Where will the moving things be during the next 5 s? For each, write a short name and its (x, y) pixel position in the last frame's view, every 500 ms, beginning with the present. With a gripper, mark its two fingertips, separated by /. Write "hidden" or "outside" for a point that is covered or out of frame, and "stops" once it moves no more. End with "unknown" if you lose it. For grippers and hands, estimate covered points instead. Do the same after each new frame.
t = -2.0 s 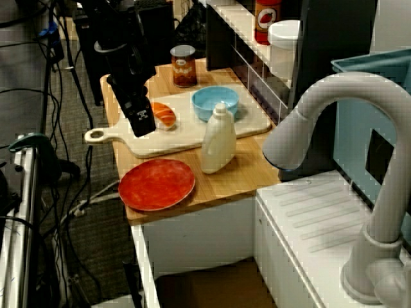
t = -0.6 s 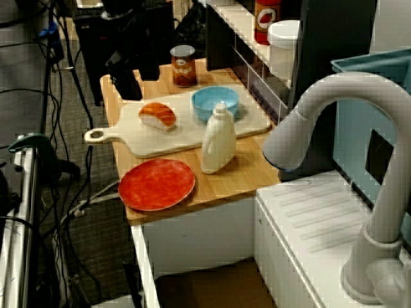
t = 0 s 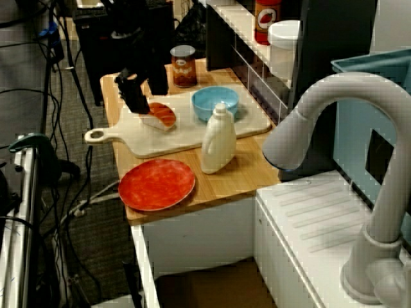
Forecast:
salmon sushi toy: (157, 116) (157, 116) (157, 116) (157, 116) (157, 116) (159, 114) (155, 113) (151, 112) (144, 132) (143, 150) (146, 166)
black robot gripper: (141, 112)/(161, 94) (144, 114)/(162, 95) (147, 117)/(163, 97) (150, 120)/(164, 100) (151, 126)/(164, 105) (154, 125)/(163, 109) (150, 124)/(160, 108) (147, 124)/(156, 108) (139, 146)/(149, 127) (141, 164)/(148, 144) (145, 180)/(151, 160)

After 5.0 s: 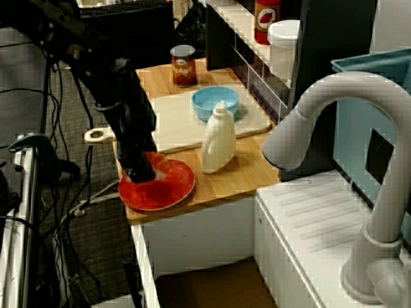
salmon sushi toy: (146, 166) (146, 171) (146, 174) stops
black robot gripper: (145, 180)/(151, 160) (146, 178)/(149, 155) (149, 166)/(148, 143) (158, 150)/(148, 132) (165, 144)/(148, 132) (165, 143)/(146, 130) (164, 153)/(146, 139) (175, 163)/(155, 149) (197, 158)/(172, 145) (223, 154)/(195, 143) (233, 155)/(205, 143)

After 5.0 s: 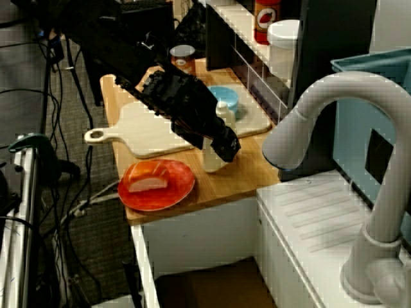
white milk jug: (220, 139) (219, 137) (216, 137) (217, 137) (217, 136) (216, 132) (209, 122) (199, 100) (185, 87) (172, 77) (166, 74)
black robot gripper: (233, 155)/(205, 143) (230, 151)/(202, 138) (225, 142)/(198, 130) (225, 139)/(199, 127) (224, 136)/(200, 126) (221, 131)/(201, 125) (213, 121)/(194, 116) (201, 95)/(182, 91) (186, 79)/(168, 76) (172, 68)/(156, 64) (164, 66)/(151, 62)

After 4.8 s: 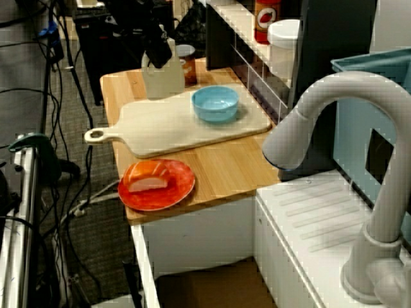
white milk jug: (164, 73) (169, 77) (180, 85) (190, 76) (195, 71) (193, 71) (191, 71) (196, 71) (192, 78) (181, 87) (173, 103)
black robot gripper: (162, 64)/(149, 60) (167, 69)/(154, 64) (180, 79)/(164, 74) (193, 66)/(180, 63) (200, 57)/(188, 56) (198, 56)/(186, 55) (196, 56)/(185, 55) (201, 58)/(190, 56) (195, 66)/(183, 63) (183, 79)/(171, 72) (173, 100)/(161, 91)

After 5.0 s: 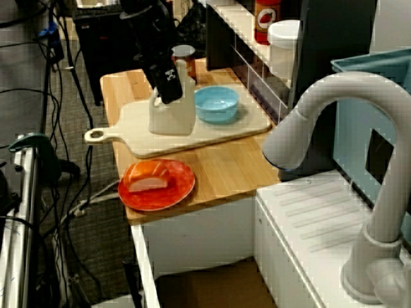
salmon sushi toy: (146, 176) (146, 176) (151, 168) (153, 164) stops
white milk jug: (173, 103) (186, 130) (210, 136) (222, 130) (218, 130) (214, 131) stops
red plate: (157, 185) (157, 185) (152, 180) (149, 178) stops
black robot gripper: (173, 100)/(161, 91) (186, 130)/(173, 119) (212, 136)/(198, 124) (224, 130)/(209, 119) (211, 137)/(198, 127) (202, 148)/(186, 134) (200, 145)/(182, 131) (202, 139)/(183, 126) (207, 133)/(187, 121) stops

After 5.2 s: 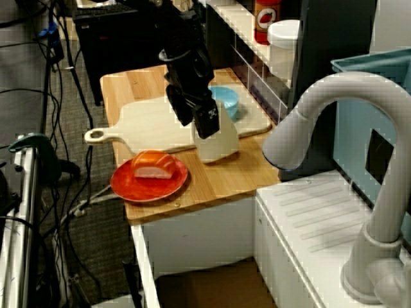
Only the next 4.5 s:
black robot gripper: (210, 135)/(189, 123) (213, 132)/(191, 121) (214, 133)/(191, 121) (213, 132)/(191, 121) (210, 132)/(188, 120) (198, 130)/(177, 118) (178, 130)/(160, 119) (156, 136)/(147, 122) (135, 144)/(137, 126) (125, 158)/(134, 138)

